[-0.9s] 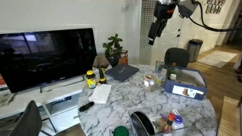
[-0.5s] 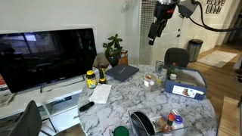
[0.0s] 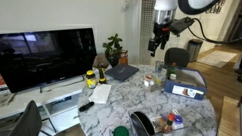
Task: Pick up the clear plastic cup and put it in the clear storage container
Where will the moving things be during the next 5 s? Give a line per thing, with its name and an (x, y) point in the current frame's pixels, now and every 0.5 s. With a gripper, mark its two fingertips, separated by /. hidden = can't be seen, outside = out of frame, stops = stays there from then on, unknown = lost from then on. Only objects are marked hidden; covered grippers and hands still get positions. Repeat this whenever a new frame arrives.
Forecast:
clear plastic cup: (150, 82) (150, 82) (150, 82) (150, 82) (150, 82) (150, 82) (150, 82) (150, 82) (150, 82) (149, 81) (147, 72)
gripper: (162, 49)/(153, 56) (164, 72)/(154, 79) (161, 73)/(151, 78) (154, 70)/(145, 74) (148, 70)/(139, 74) (149, 72)/(141, 77) (146, 77)/(142, 81) (148, 76)/(142, 80) (148, 80)/(145, 82) (146, 79)/(145, 79) (144, 69)/(144, 69)

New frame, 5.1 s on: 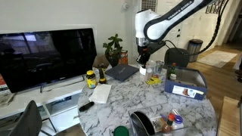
clear plastic cup: (147, 71) (152, 63) (153, 64) (151, 74) (157, 84) (155, 95) (154, 102) (155, 107) (155, 111) (155, 117) (156, 121)
gripper: (144, 67)/(144, 68) (152, 58)/(152, 58) (156, 57)/(155, 58) (158, 71)/(158, 71) (162, 79)/(162, 80) (159, 91)/(160, 92) (158, 98)/(158, 98) (159, 102)/(159, 103) (157, 106)/(157, 107) (156, 112)/(156, 113) (156, 117)/(156, 121)

